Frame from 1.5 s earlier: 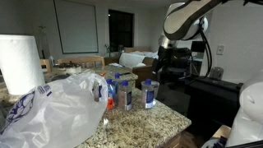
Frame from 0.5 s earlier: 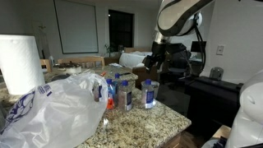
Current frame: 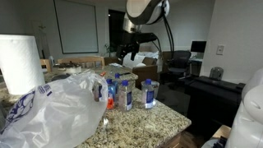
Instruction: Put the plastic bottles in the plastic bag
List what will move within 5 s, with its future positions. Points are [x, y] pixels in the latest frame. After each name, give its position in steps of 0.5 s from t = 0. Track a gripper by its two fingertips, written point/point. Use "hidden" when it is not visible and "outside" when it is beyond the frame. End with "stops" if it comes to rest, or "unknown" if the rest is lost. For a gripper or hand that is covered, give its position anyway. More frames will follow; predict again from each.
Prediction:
clear plastic bottle with blue cap: [98, 90] [98, 90] [98, 90] [98, 90] [98, 90] [98, 90] [98, 90] [98, 86] [99, 79] [98, 73] [90, 70]
gripper: [132, 60]/[121, 64] [117, 72]/[106, 76] [108, 74]/[96, 77] [103, 76]/[95, 78] [96, 79]/[94, 80] [97, 72]/[94, 73] [102, 75]/[93, 78] [103, 79]/[96, 81] [101, 78]/[96, 79] [103, 62]/[98, 62] [99, 55]/[94, 53]

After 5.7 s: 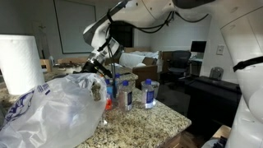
clear plastic bottle with blue cap: [71, 103] [54, 117] [53, 119] [53, 119] [53, 119] [53, 119] [53, 119] [53, 119] hidden hidden hidden
clear plastic bottle with blue cap: [107, 95] [97, 94] [95, 93] [95, 93] [95, 93] [95, 90] [95, 84] [95, 78] [80, 90] [61, 107] [43, 125]
white plastic bag: [54, 112] [51, 113] [51, 113] [51, 113] [51, 113] [51, 113] [51, 113] [51, 113] [50, 114] stops
gripper: [77, 96]/[72, 94] [69, 98]/[60, 94] [80, 74]/[67, 69] [101, 66]/[90, 67] [105, 78]/[94, 83] [101, 84]/[92, 88] [96, 80]/[91, 82] [96, 69]/[92, 70] [90, 64]/[85, 64] [73, 94]/[67, 93] [70, 98]/[59, 96]

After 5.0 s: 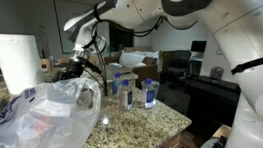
clear plastic bottle with blue cap: [43, 125] [42, 126] [42, 126] [42, 126] [42, 126] [42, 126] [39, 128] [36, 130] [33, 132] hidden hidden
clear plastic bottle with blue cap: [118, 86] [118, 86] [118, 86] [118, 86] [118, 85] [114, 78] [96, 83] [71, 95] [57, 110] [67, 131] [67, 131]
white plastic bag: [48, 115] [48, 115] [48, 115] [48, 115] [48, 115] [48, 115] [48, 116] [47, 117] [46, 119] [45, 122] [45, 122]
gripper: [70, 98]/[59, 96] [97, 66]/[86, 64] [119, 63]/[109, 65] [126, 73]/[116, 76] [122, 75]/[117, 76] [117, 71]/[112, 71] [109, 55]/[105, 54] [84, 68]/[79, 67] [61, 100]/[56, 99] [66, 100]/[61, 98] [87, 75]/[84, 73]

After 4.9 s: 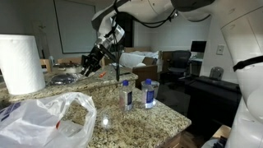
clear plastic bottle with blue cap: [125, 96] [125, 96] [126, 96] [126, 95] [123, 94] [116, 94] [120, 96] [125, 98] stops
gripper: [86, 76]/[82, 74] [103, 72]/[98, 71] [101, 75]/[89, 74] [80, 89]/[64, 88] [67, 90]/[49, 92] [82, 77]/[65, 80] [96, 67]/[81, 71] [116, 63]/[102, 68] [144, 70]/[130, 72] [157, 82]/[141, 82] [155, 81]/[147, 81]

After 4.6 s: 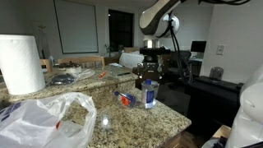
clear plastic bottle with blue cap: [148, 95] [148, 94] [145, 90] [140, 79] [124, 63] [90, 72] [69, 84] [64, 94] [60, 104] [68, 104] [107, 105]
gripper: [158, 83]/[143, 83] [154, 81]/[147, 80] [151, 80]/[145, 79] [148, 65]/[142, 64] [135, 49]/[130, 47] [102, 62]/[98, 59] [87, 73]/[82, 69] [83, 98]/[79, 93] [77, 109]/[72, 103] [88, 100]/[84, 96] [103, 89]/[99, 85]

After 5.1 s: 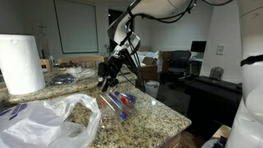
clear plastic bottle with blue cap: [112, 105] [118, 105] stops
gripper: [104, 91]/[99, 87] [99, 103]/[91, 98] [82, 97]/[65, 94] [92, 89]/[75, 88] [84, 93]/[67, 90] [71, 109]/[52, 103] [54, 116]/[35, 106] [55, 127]/[40, 115] [52, 125]/[40, 115] [57, 116]/[48, 111] [55, 111]/[44, 106]

